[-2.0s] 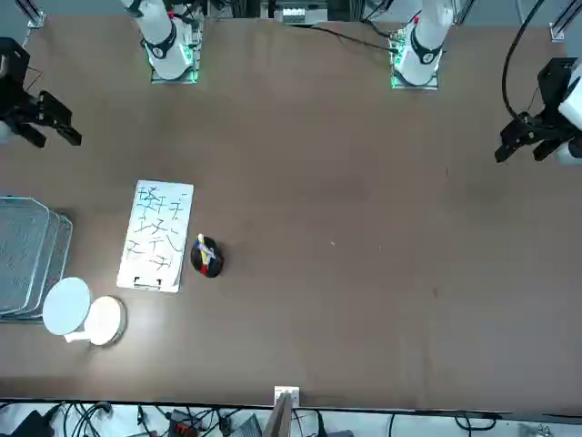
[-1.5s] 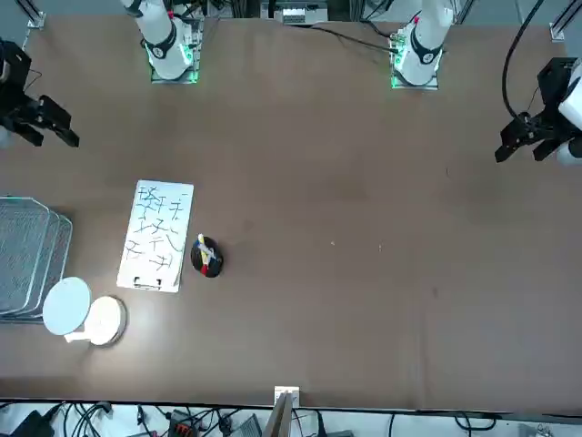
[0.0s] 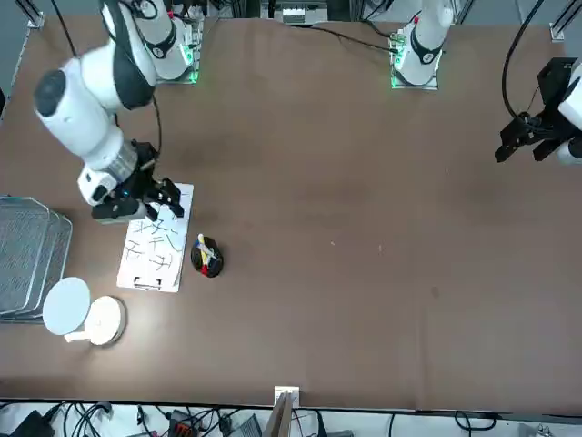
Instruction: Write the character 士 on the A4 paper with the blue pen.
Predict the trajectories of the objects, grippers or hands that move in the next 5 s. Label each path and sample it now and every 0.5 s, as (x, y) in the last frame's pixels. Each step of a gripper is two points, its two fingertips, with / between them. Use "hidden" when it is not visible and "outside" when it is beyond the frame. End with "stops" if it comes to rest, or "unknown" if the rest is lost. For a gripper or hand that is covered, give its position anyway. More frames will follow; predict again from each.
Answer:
left gripper: (181, 215)/(155, 218) (194, 223)/(170, 226) (206, 230)/(184, 234) (211, 238)/(190, 241) (212, 244)/(190, 247) (211, 248)/(191, 253) stops

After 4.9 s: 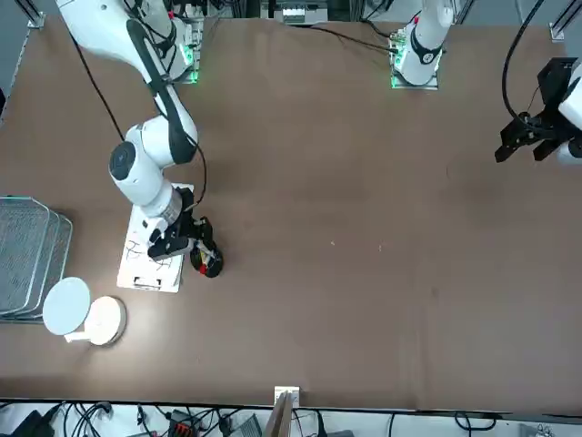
blue pen: (206, 250) (206, 250) (204, 249) (203, 249) (202, 250) (200, 249) (196, 239) (182, 223) (162, 211) (141, 202) (130, 211)
left gripper: (213, 248)/(194, 254) (209, 247)/(195, 252) (206, 246)/(198, 250) (203, 246)/(199, 249) (202, 246)/(198, 249) (201, 245)/(196, 248) (195, 234)/(191, 237) (181, 218)/(176, 221) (160, 207)/(156, 210) (139, 198)/(135, 202) (130, 208)/(126, 212)

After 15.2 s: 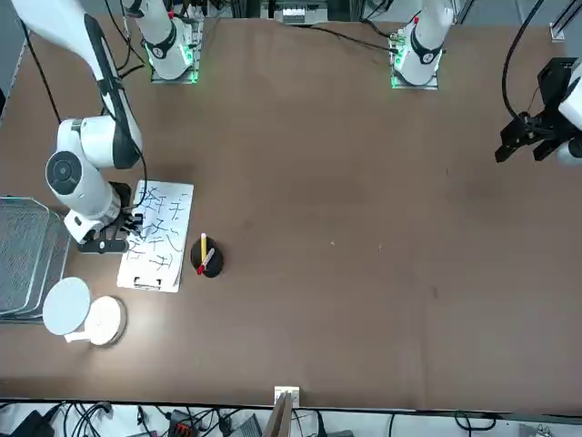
blue pen: (132, 230) (135, 231) (136, 231) (137, 232) (134, 232) (130, 234) (126, 237) (122, 240) stops
left gripper: (132, 228)/(128, 231) (135, 229)/(131, 232) (136, 229)/(133, 232) (137, 229)/(133, 233) (134, 229)/(131, 233) (129, 230)/(126, 234) (124, 233)/(121, 237) (120, 236)/(117, 240) stops

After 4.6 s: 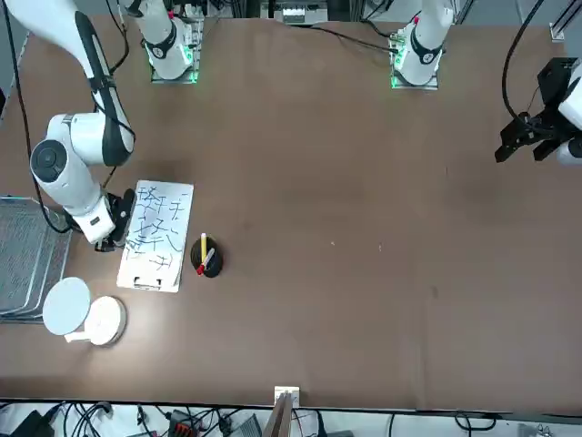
blue pen: (120, 241) (121, 241) (122, 239) (124, 234) (126, 229) (126, 227) (127, 227) (127, 227) (127, 227) (126, 229) (119, 236)
left gripper: (119, 239)/(116, 243) (120, 239)/(117, 243) (121, 237)/(118, 241) (123, 231)/(121, 236) (125, 227)/(122, 231) (125, 224)/(123, 229) (126, 224)/(123, 229) (126, 224)/(124, 229) (126, 224)/(124, 229) (125, 227)/(123, 231) (118, 231)/(115, 236)

